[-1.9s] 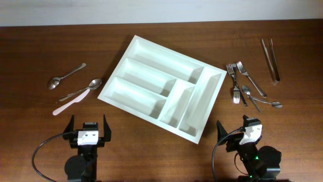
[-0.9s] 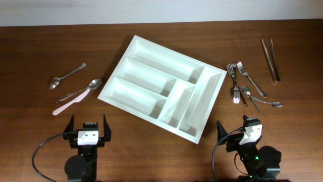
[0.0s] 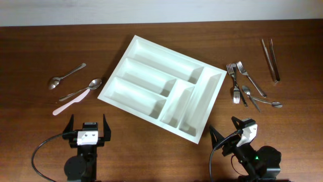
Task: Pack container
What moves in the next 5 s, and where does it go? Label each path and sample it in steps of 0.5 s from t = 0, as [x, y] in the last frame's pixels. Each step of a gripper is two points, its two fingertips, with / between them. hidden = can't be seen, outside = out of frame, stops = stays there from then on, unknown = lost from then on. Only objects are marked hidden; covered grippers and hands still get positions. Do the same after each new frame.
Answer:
white cutlery tray: [164, 87] [164, 87] [164, 87] [164, 87] [164, 87] [164, 88] [167, 89] [171, 93] stops
robot's left gripper: [74, 115]/[103, 115] [67, 114]/[98, 115] [43, 81]/[75, 81] [48, 83]/[74, 81] stops
robot's right gripper: [210, 127]/[231, 118] [219, 118]/[243, 112] [224, 74]/[250, 72] [220, 82]/[232, 87] [213, 91]/[224, 96] [215, 92]/[217, 93] [217, 87]/[218, 87] [219, 76]/[221, 76] [216, 79]/[229, 78] [231, 55]/[249, 54] [277, 53]/[297, 56]

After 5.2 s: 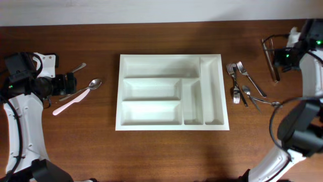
metal tongs: [272, 61] [272, 61] [272, 61] [270, 62] [270, 62] [270, 63] [239, 43] [179, 51] [163, 65] [162, 66] [165, 70]
robot's right gripper: [274, 60]/[288, 62] [265, 68]/[276, 68] [264, 69]/[273, 70] [266, 70]/[269, 70] [265, 71]/[267, 71] [267, 72]/[267, 72] [253, 43]/[253, 43] [178, 63]/[178, 63] [172, 72]/[172, 72] [174, 73]/[174, 73] [177, 74]/[177, 74]

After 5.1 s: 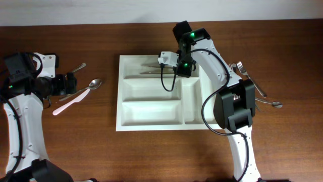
metal fork: [251, 79] [251, 79] [251, 79] [251, 79] [251, 79] [251, 79] [250, 79] [251, 78] [243, 73] [229, 67] [216, 72]
robot's right gripper: [177, 74]/[177, 74] [176, 78]/[179, 68] [232, 30]/[251, 17] [272, 60]/[288, 59] [248, 76]/[259, 72] [247, 78]/[259, 73] [247, 80]/[254, 77] [250, 78]/[250, 78] [255, 65]/[255, 65] [232, 46]/[232, 45] [214, 75]/[214, 75]

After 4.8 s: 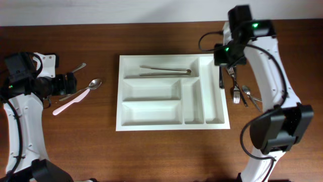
metal fork: [220, 63] [212, 82] [208, 94] stops
robot's right gripper: [218, 65]/[218, 65] [212, 88]/[213, 88] [210, 80]/[221, 79] [236, 62]/[248, 60] [234, 77]/[242, 75] [233, 83]/[237, 82] [233, 82]/[236, 82] [234, 80]/[236, 80] [236, 80]/[239, 79] [241, 80]/[243, 80] [240, 84]/[241, 84]

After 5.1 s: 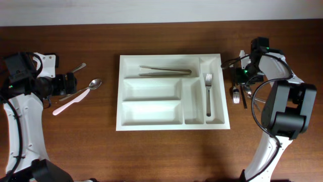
metal fork: [242, 86] [243, 84] [242, 71] [241, 56] [224, 75] [214, 89] [214, 97] stops
metal fork: [234, 84] [234, 84] [234, 84] [234, 84] [234, 84] [234, 84] [234, 84] [234, 84] [234, 84] [235, 84] [238, 74]
robot's right gripper: [240, 84]/[240, 84] [241, 84]/[241, 84] [241, 67]/[241, 67] [238, 52]/[239, 52] [215, 79]/[215, 79] [208, 88]/[215, 89] [216, 64]/[231, 63] [239, 74]/[247, 74] [232, 87]/[240, 88] stops

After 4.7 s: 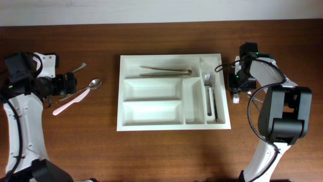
metal fork: [235, 84] [240, 67] [228, 64] [214, 81] [208, 92] [205, 94] stops
robot's right gripper: [233, 90]/[236, 90] [238, 78]/[241, 78] [225, 70]/[229, 69] [213, 92]/[216, 92] [207, 91]/[220, 89] [247, 53]/[269, 53] [270, 89]/[279, 103] [269, 98]/[278, 110] [270, 96]/[282, 108] [273, 97]/[285, 109] [271, 99]/[279, 107]

